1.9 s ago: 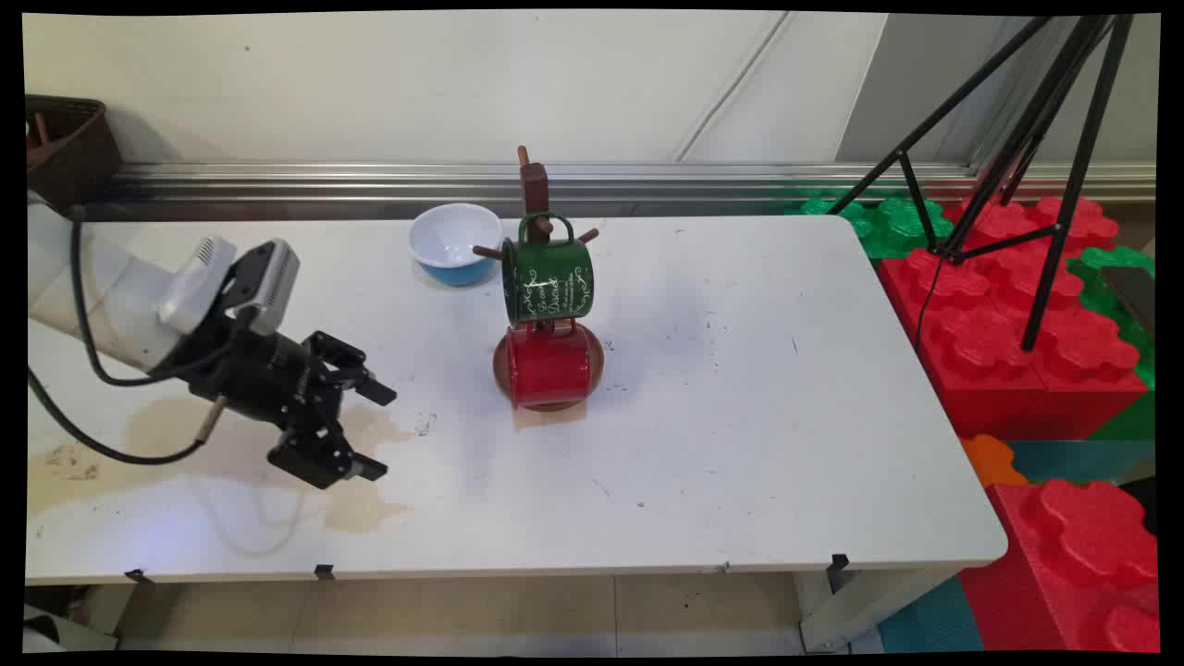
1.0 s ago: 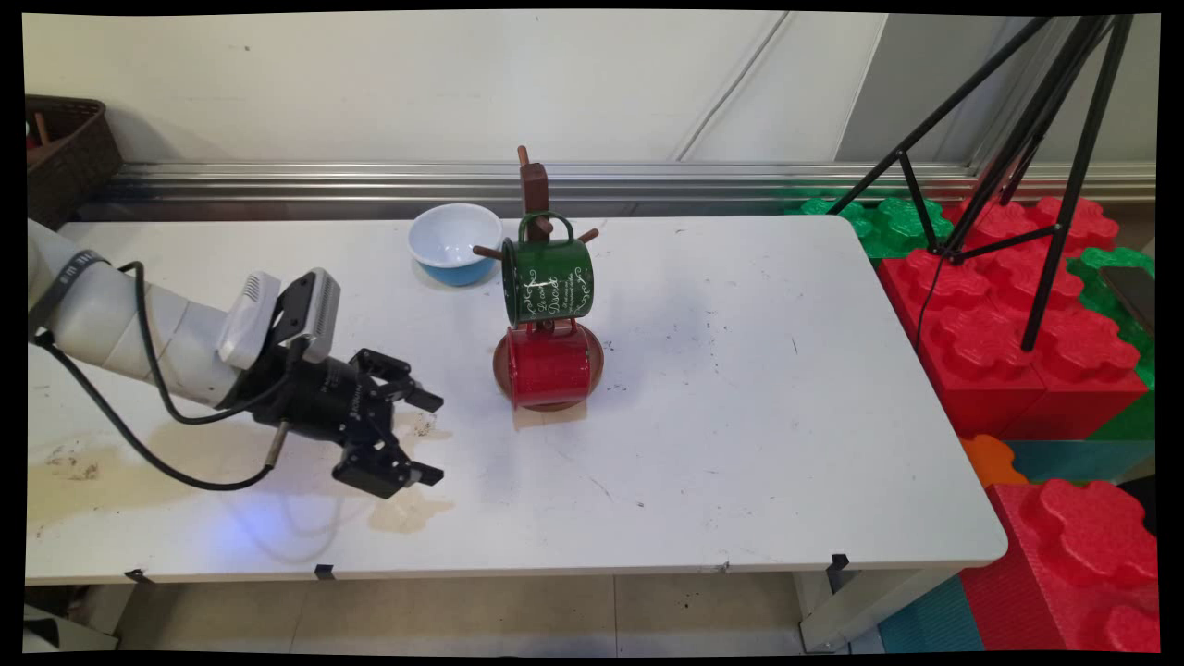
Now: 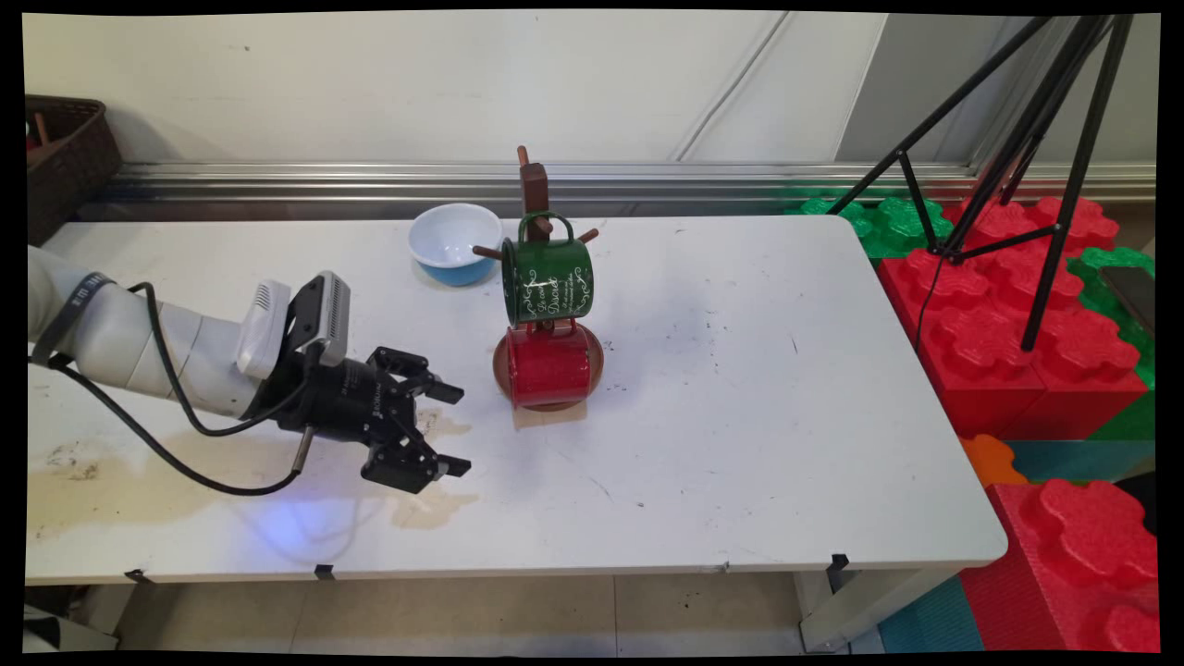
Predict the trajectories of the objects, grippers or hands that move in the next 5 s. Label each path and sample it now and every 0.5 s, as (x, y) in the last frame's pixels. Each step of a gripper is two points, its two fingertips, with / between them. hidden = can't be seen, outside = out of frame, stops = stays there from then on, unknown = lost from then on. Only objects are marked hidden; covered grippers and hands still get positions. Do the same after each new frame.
robot gripper: (461, 396)/(470, 466) (468, 388)/(479, 458) (475, 380)/(487, 451) (485, 373)/(499, 444) (495, 371)/(510, 440) (503, 372)/(518, 440) (509, 372)/(525, 439) (517, 379)/(533, 430) (527, 392)/(538, 413) stops

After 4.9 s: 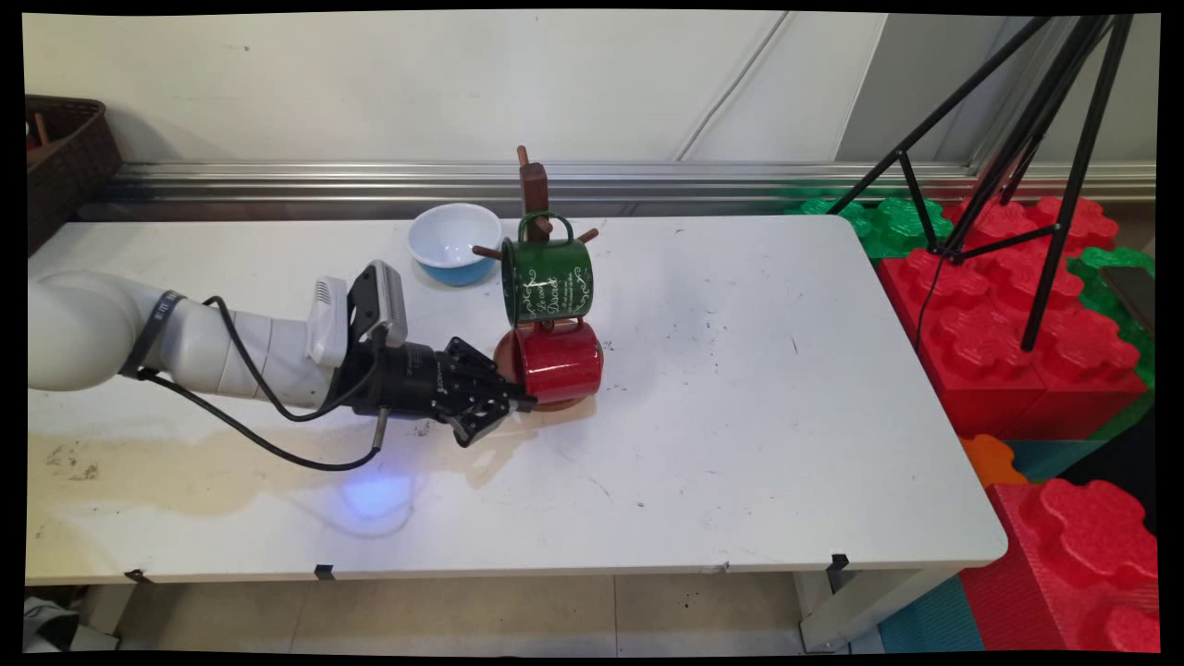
red mug: (559, 363) (561, 365) (555, 379) (537, 412) (519, 445) (497, 450) (475, 423) (458, 392) (441, 361) (429, 336) (422, 319)
robot gripper: (531, 396)/(536, 403) (530, 402)/(534, 409) (528, 406)/(531, 413) (524, 408)/(526, 415) (520, 410)/(521, 417) (508, 398)/(507, 407) (487, 372)/(485, 381) (468, 344)/(466, 353) (448, 316)/(447, 326) (437, 293)/(434, 302) (430, 277)/(426, 286)

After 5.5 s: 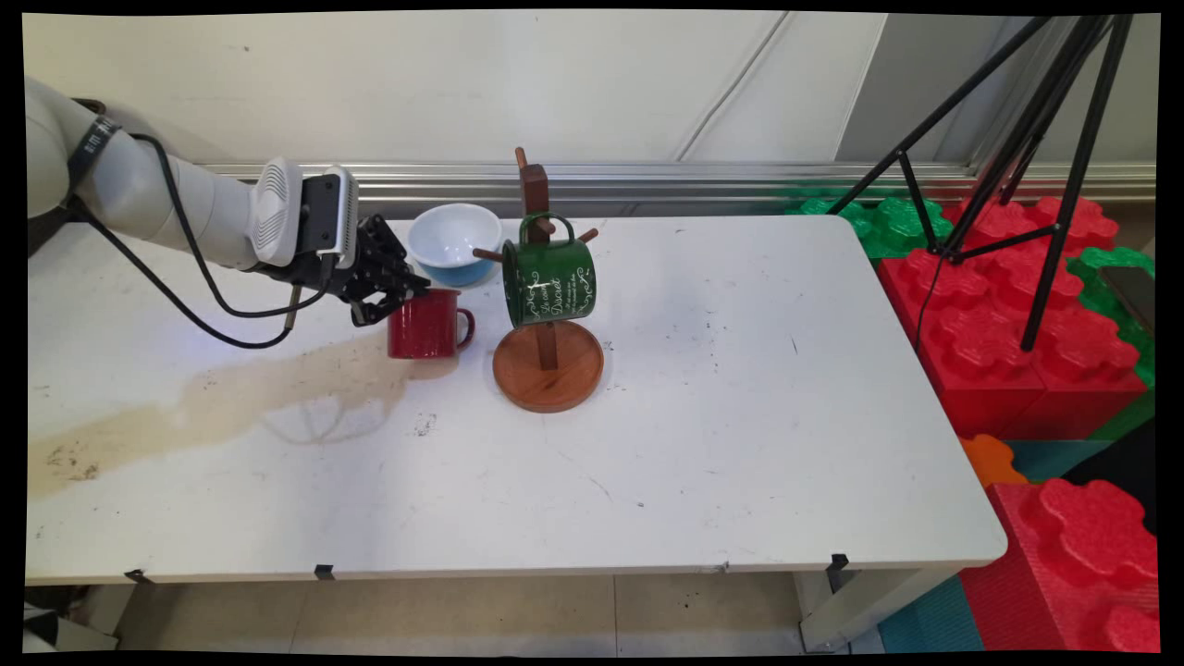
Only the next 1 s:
robot gripper: (431, 283)/(427, 290) (428, 286)/(421, 311) (424, 288)/(415, 332)

